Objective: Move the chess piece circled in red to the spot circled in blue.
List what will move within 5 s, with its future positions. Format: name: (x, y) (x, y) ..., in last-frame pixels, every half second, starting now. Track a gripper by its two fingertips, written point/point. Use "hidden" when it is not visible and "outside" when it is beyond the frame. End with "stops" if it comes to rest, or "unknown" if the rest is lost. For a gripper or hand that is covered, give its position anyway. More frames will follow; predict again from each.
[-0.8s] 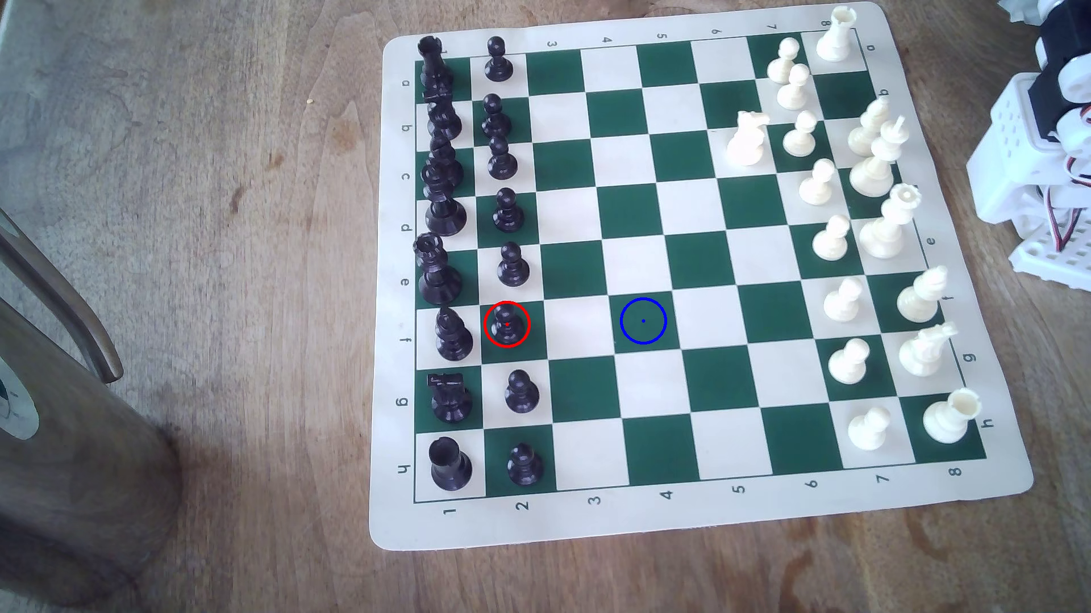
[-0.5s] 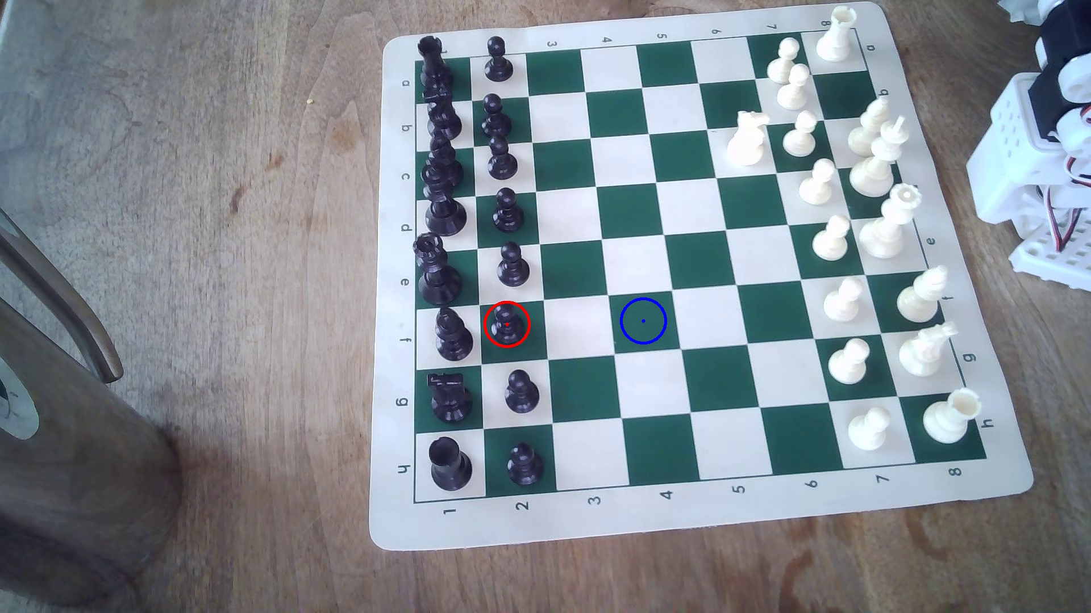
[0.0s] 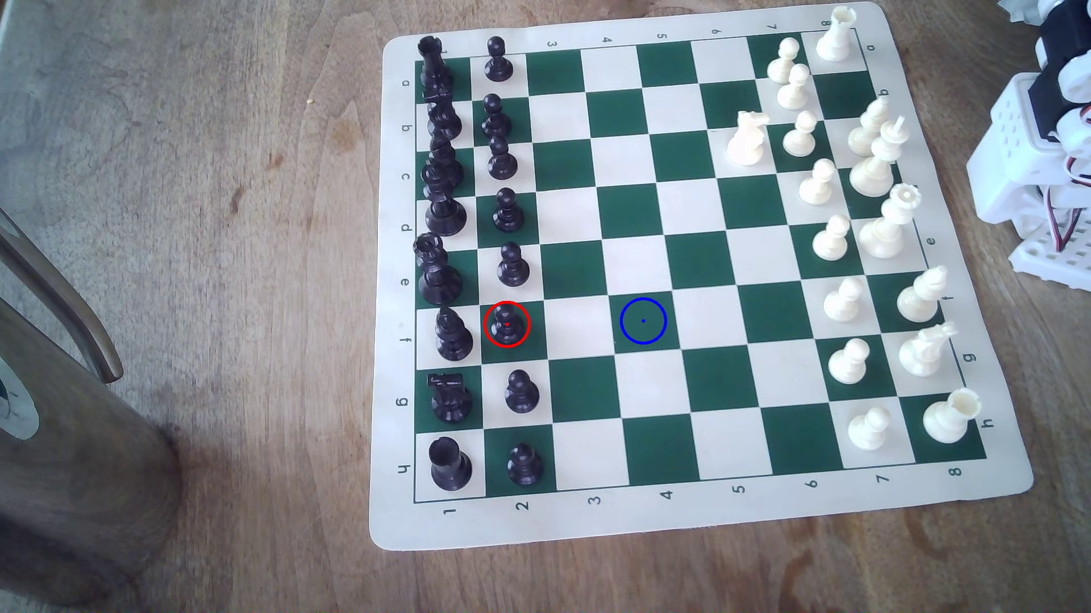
black pawn: (506, 322) (506, 322) (506, 322) (506, 322) (506, 322) (506, 322) (506, 322) (506, 322) (506, 322) (534, 267) (638, 279)
gripper: outside outside (609, 127)/(603, 94) (568, 250)/(564, 227) (523, 310)/(517, 286) (502, 292)/(498, 265) (502, 318)/(498, 292) (504, 338)/(501, 314) (501, 337)/(500, 327) (537, 269)/(535, 259) (632, 293)/(630, 283)

